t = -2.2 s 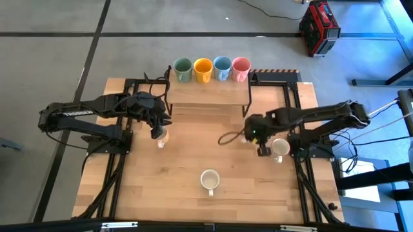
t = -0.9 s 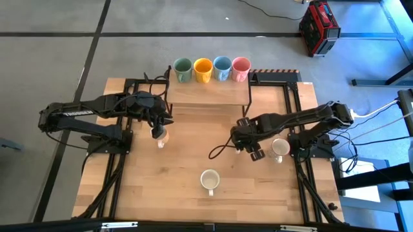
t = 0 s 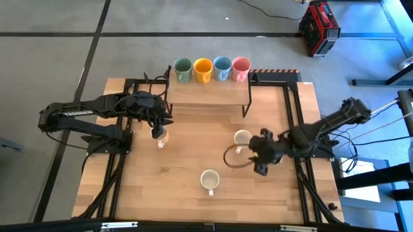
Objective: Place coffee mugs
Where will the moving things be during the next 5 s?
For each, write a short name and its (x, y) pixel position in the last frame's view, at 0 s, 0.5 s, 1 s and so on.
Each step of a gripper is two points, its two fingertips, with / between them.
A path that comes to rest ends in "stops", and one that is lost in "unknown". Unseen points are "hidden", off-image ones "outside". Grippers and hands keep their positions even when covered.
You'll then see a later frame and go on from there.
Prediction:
robot's right gripper: (248, 159)/(250, 150) (239, 164)/(244, 158) (238, 154)/(243, 148) (242, 154)/(247, 149) (239, 160)/(245, 155) (237, 158)/(245, 152) (236, 157)/(244, 152) (237, 156)/(245, 151) (239, 153)/(247, 147) (237, 153)/(245, 147) (241, 146)/(250, 141)

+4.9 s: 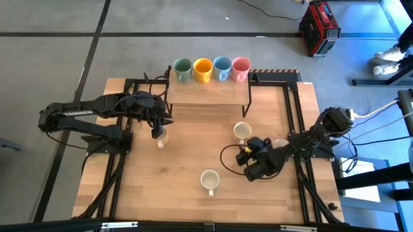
cream mug: (242, 133) (242, 130) (242, 129) (243, 127) (242, 127) (241, 126) (242, 114) (242, 101) (242, 88) stops
robot's right gripper: (239, 147)/(248, 142) (235, 145)/(245, 141) (242, 137)/(252, 136) (239, 142)/(249, 137) (241, 142)/(250, 136) (239, 137)/(246, 134) (242, 136)/(244, 135) (239, 129)/(241, 128) (242, 101)/(244, 100) stops

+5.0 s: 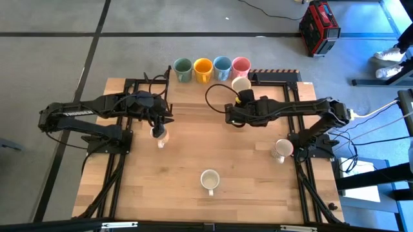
robot's right gripper: (240, 99)/(242, 98) (239, 97)/(243, 97) (238, 98)/(243, 97) (240, 99)/(248, 96) (243, 111)/(248, 106) (248, 142)/(253, 137) (266, 159)/(273, 156) (274, 163)/(287, 161) (274, 165)/(286, 163) (275, 170)/(287, 166) (275, 163)/(288, 161)

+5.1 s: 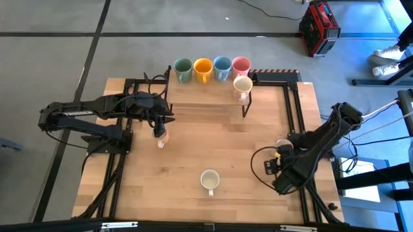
patterned white mug: (282, 150) (281, 150) (279, 149) (275, 148) (262, 143) (239, 132) (226, 113) (222, 92) (222, 88) stops
robot's left gripper: (174, 115)/(175, 119) (174, 115)/(175, 119) (174, 115)/(175, 119) (174, 115)/(175, 119) (174, 115)/(175, 119) (174, 107)/(175, 112) (158, 90)/(160, 95) stops
robot's right gripper: (274, 163)/(287, 162) (274, 163)/(284, 162) (278, 158)/(283, 158) (279, 158)/(281, 158) (265, 155)/(267, 154) (244, 144)/(246, 143) (224, 121)/(226, 120) (222, 102)/(224, 102) (223, 99)/(225, 99) stops

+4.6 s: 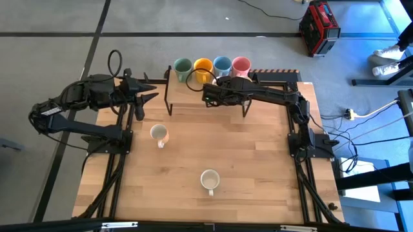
plain white mug: (210, 181) (210, 181) (210, 181) (210, 181) (210, 181) (210, 181) (209, 181) (208, 181) (207, 177) (208, 173) (208, 173)
robot's left gripper: (157, 88)/(159, 93) (157, 88)/(159, 93) (157, 89)/(158, 94) (162, 94)/(163, 99) (171, 117)/(170, 122) (178, 140)/(178, 146) (187, 169)/(187, 174) (197, 176)/(196, 180) (198, 178)/(197, 183) (185, 164)/(184, 169) (171, 158)/(171, 163)
robot's right gripper: (222, 98)/(226, 97) (221, 99)/(227, 98) (221, 96)/(231, 93) (215, 118)/(225, 111) (215, 154)/(223, 144) (229, 193)/(235, 181) (220, 209)/(224, 198) (215, 187)/(221, 178) (220, 179)/(225, 169) (216, 191)/(221, 181) (211, 184)/(216, 177)

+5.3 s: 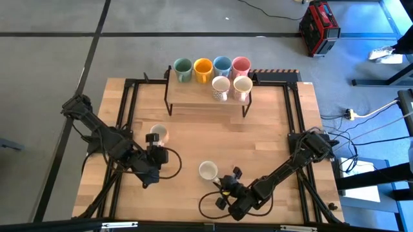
plain white mug: (209, 172) (203, 170) (194, 126) (188, 105) (194, 96) (199, 87) stops
robot's left gripper: (167, 155)/(167, 160) (154, 151)/(154, 156) (139, 138)/(137, 143) (135, 134)/(133, 139) stops
robot's right gripper: (214, 182)/(215, 180) (208, 181)/(209, 179) (196, 141)/(198, 140) (190, 114)/(192, 113) (190, 108)/(192, 108) (196, 98)/(198, 98) (199, 97)/(201, 97) (200, 98)/(203, 97) (197, 99)/(204, 98) (197, 102)/(204, 101) (197, 103)/(204, 101)

